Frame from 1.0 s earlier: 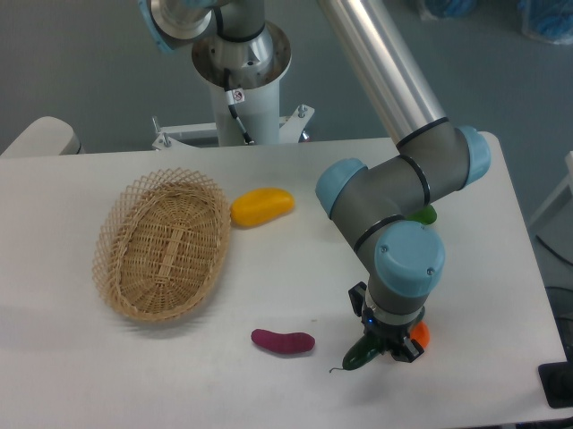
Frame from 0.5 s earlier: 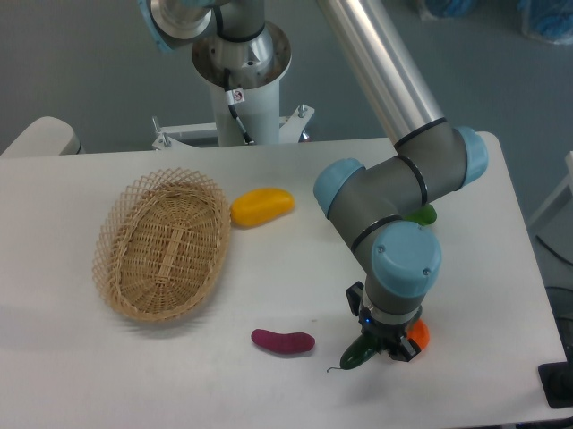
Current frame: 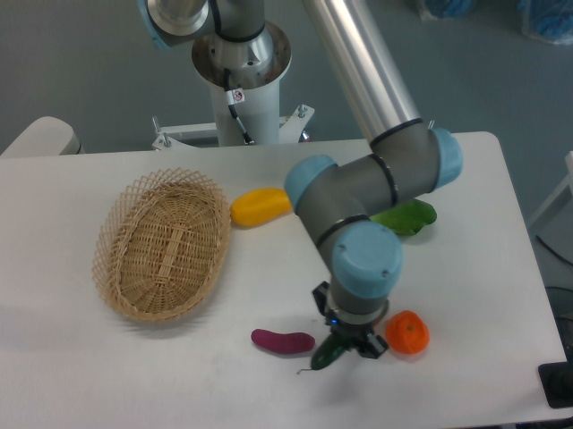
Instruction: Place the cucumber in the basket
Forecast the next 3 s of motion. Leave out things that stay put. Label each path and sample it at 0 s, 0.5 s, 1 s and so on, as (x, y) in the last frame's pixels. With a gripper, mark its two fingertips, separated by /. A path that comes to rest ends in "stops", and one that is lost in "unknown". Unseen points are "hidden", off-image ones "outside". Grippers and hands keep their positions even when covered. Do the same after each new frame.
dark green cucumber: (349, 335) (283, 314) (222, 280) (177, 251) (168, 249) stops
gripper: (353, 345)/(343, 336) (285, 327)/(276, 318) (209, 285)/(202, 275) (164, 256)/(158, 247) (166, 252)/(157, 238) (174, 266)/(148, 229) (214, 293)/(181, 257)

